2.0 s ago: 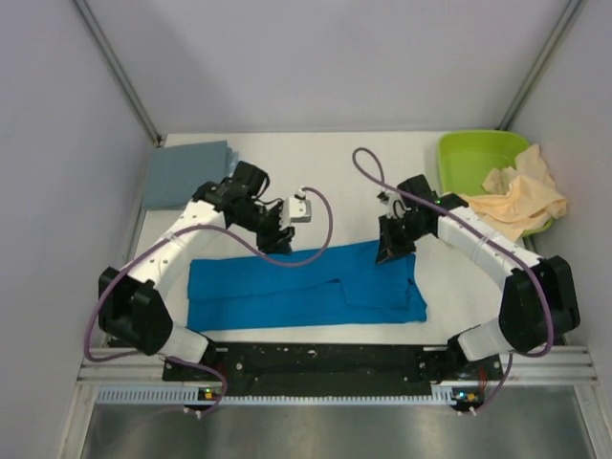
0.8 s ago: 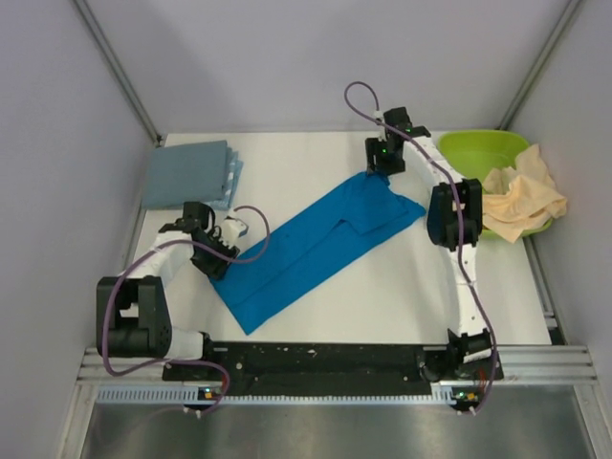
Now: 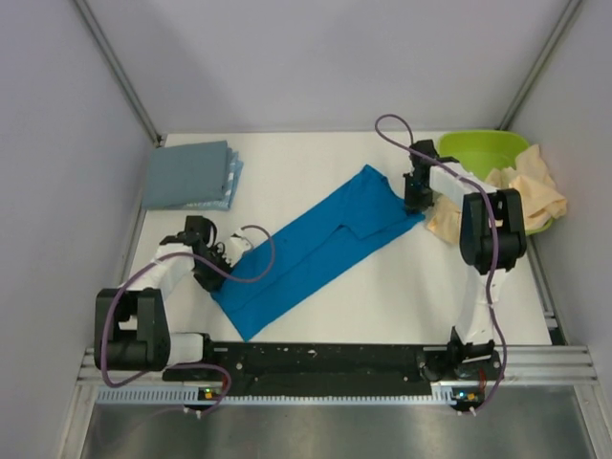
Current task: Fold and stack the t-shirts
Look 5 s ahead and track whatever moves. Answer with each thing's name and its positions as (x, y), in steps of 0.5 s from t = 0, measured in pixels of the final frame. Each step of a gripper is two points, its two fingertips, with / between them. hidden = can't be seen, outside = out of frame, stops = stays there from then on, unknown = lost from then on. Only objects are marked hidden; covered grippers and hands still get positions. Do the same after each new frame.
bright blue t-shirt: (314, 251) (330, 230) (330, 229) (330, 229) (334, 250) (334, 250) (334, 244) (335, 234) (335, 225) stops
robot's left gripper: (217, 287)/(220, 290) (248, 256)/(256, 278) (264, 273)/(261, 298) (268, 299)/(267, 303) (269, 320)/(259, 340) (290, 324)/(276, 345) (288, 333)/(288, 333) (304, 258)/(304, 258) (304, 233)/(304, 233) (302, 223)/(305, 229) (290, 193)/(295, 200)
robot's right gripper: (409, 213)/(412, 213) (383, 159)/(387, 159) (371, 142)/(397, 141) (334, 213)/(347, 182) (349, 320)/(338, 285) (362, 356)/(352, 341) (352, 348)/(352, 347) (360, 270)/(360, 269) (366, 241)/(366, 240) (367, 232)/(368, 228) (372, 202)/(383, 191)

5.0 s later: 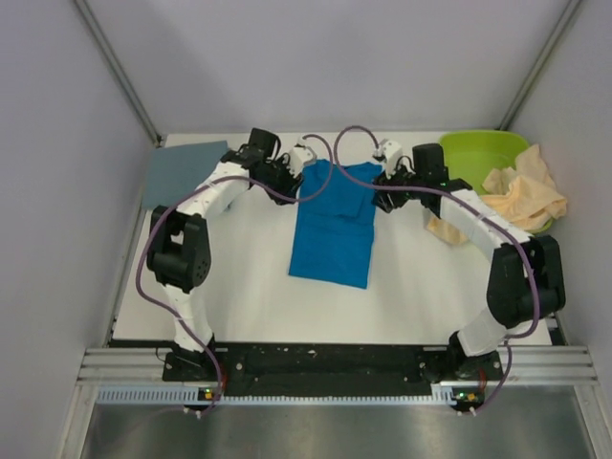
bright blue t-shirt: (335, 224) (335, 224) (335, 224) (334, 223) (334, 221) (335, 220) (335, 220) (335, 219) (330, 235) (326, 253) (328, 242)
robot's left gripper: (291, 195)/(296, 202) (305, 213)/(311, 220) (311, 217)/(311, 217) (301, 216)/(301, 216) (295, 211)/(298, 213) (281, 199)/(290, 210) (289, 258)/(287, 281) (293, 259)/(292, 275) (287, 278)/(287, 278) (275, 276)/(275, 276) (290, 211)/(290, 211)
robot's right gripper: (373, 201)/(383, 191) (372, 226)/(383, 225) (372, 234)/(373, 234) (368, 231)/(369, 231) (368, 222)/(369, 222) (368, 210)/(388, 200) (356, 289)/(356, 269) (357, 280)/(357, 274) (361, 288)/(361, 287) (366, 278)/(366, 277) (370, 223)/(370, 222)

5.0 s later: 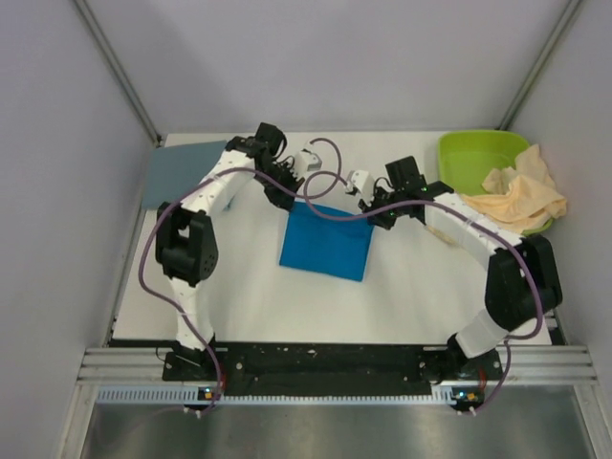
bright blue t-shirt: (328, 241) (330, 236) (336, 232) (337, 231) (335, 231) (333, 231) (332, 231) (335, 234) (290, 206) (229, 161) (205, 164)
robot's left gripper: (291, 209)/(291, 209) (297, 204)/(297, 204) (295, 189)/(301, 195) (293, 192)/(301, 197) (288, 242)/(291, 244) (276, 241)/(287, 248) (291, 218)/(315, 219) (318, 217)/(318, 217) (276, 194)/(277, 194) (226, 143)/(226, 143) (184, 145)/(184, 145)
robot's right gripper: (370, 222)/(370, 221) (373, 214)/(373, 214) (381, 212)/(384, 208) (390, 203)/(406, 200) (371, 223)/(384, 225) (370, 196)/(385, 196) (374, 223)/(390, 225) (377, 212)/(395, 213) (385, 201)/(417, 200) (392, 207)/(425, 204) (396, 210)/(429, 206)

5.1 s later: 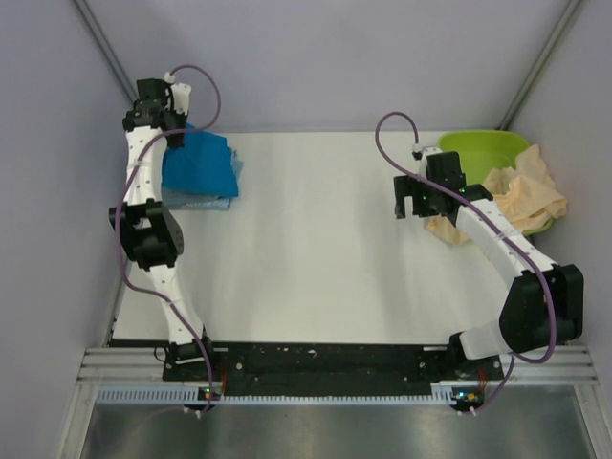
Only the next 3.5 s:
robot's left gripper: (177, 144)/(178, 144) (171, 149)/(171, 149) (143, 144)/(172, 154) (208, 166)/(209, 167) (224, 190)/(224, 190) (223, 190)/(248, 206) (224, 239)/(252, 248) (226, 227)/(255, 235)
robot's right gripper: (397, 211)/(430, 206) (399, 212)/(433, 207) (400, 210)/(434, 205) (399, 210)/(432, 205) (398, 212)/(431, 207) (398, 219)/(430, 214) (407, 229)/(440, 229) (422, 228)/(457, 230)

